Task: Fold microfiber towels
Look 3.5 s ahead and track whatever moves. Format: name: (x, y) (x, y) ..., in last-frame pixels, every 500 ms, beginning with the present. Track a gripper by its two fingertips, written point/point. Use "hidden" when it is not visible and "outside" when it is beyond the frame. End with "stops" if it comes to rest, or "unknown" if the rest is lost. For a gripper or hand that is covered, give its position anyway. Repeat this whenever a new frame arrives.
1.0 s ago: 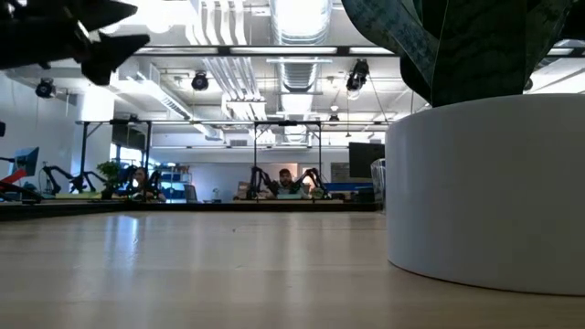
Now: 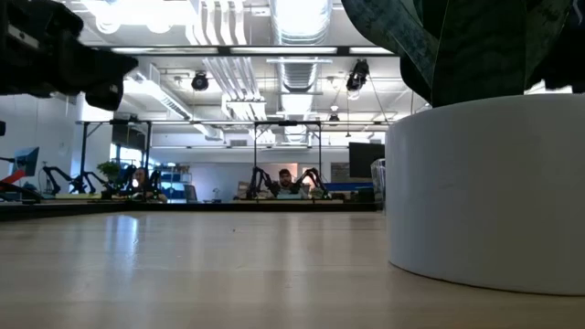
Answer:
robot's left gripper: (139, 80)/(139, 80) (135, 79)/(134, 79) (135, 108)/(134, 108) (135, 122)/(135, 122) (135, 129)/(135, 129) stops
robot's right gripper: (494, 57)/(494, 57) (467, 91)/(467, 91) (466, 101)/(466, 101) stops

